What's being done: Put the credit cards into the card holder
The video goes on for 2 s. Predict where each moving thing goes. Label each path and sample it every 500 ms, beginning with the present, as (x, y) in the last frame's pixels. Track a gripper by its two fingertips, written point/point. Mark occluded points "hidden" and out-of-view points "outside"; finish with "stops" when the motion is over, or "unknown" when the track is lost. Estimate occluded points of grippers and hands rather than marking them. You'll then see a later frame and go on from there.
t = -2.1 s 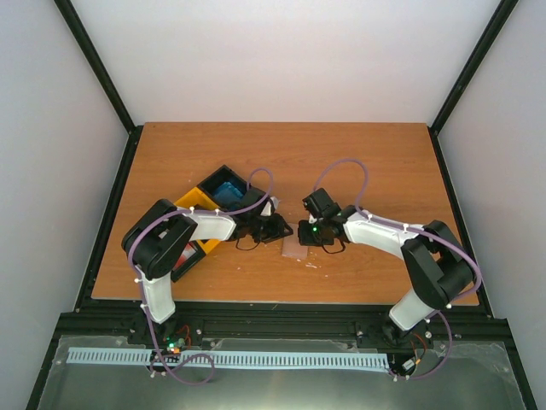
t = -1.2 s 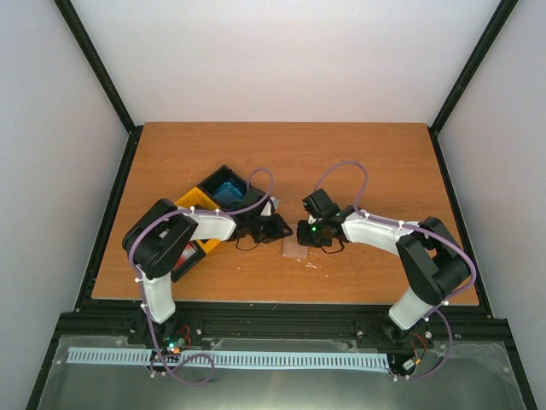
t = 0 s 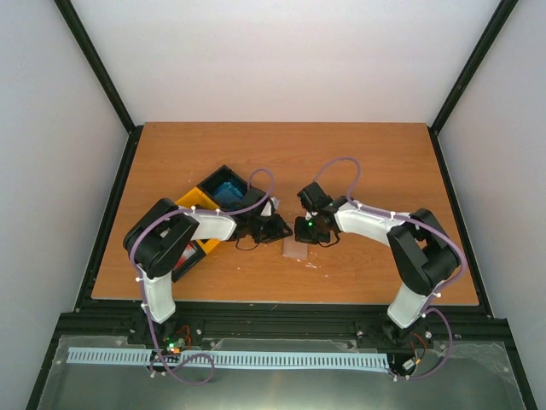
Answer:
robot's left gripper: (286, 236)/(292, 234) (284, 237)/(292, 234) (258, 213)/(279, 208) (202, 200)/(227, 198) (163, 215)/(188, 217)
robot's right gripper: (300, 239)/(300, 239) (303, 235)/(306, 235) (335, 206)/(352, 208) (383, 209)/(413, 217) (392, 218)/(424, 226)

